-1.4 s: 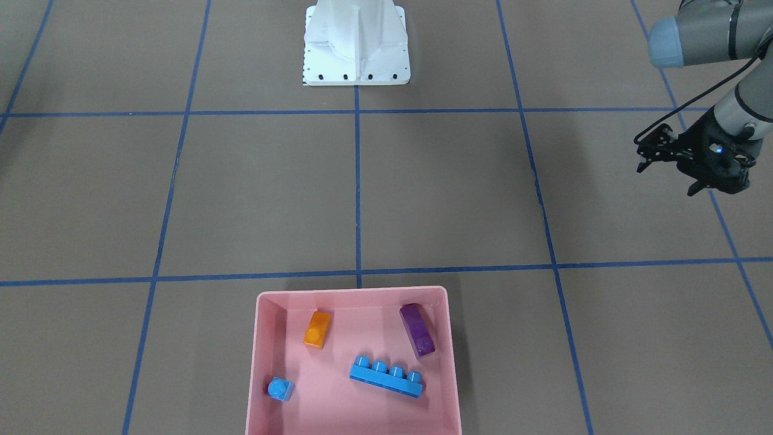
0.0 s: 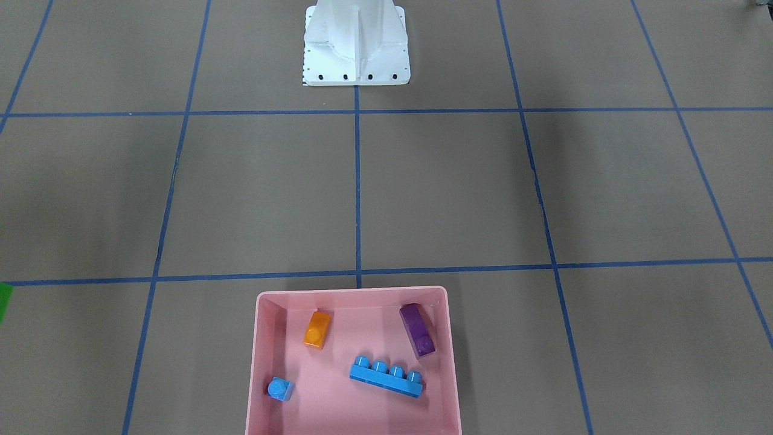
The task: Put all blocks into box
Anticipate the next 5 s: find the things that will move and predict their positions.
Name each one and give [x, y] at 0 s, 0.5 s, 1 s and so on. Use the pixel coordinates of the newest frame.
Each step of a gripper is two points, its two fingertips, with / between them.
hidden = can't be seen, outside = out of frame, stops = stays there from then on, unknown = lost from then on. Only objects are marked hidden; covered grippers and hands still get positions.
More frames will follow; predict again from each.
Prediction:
green block: [0, 302] [132, 316] [264, 330] [323, 332] [354, 330] [385, 328] stops
robot's right gripper: outside [137, 335]/[116, 335] [271, 346]/[251, 344] [355, 361]/[336, 359] [390, 351]/[369, 349] [399, 353]/[344, 346] [325, 365]/[260, 360] [138, 354]/[64, 362] outside outside outside

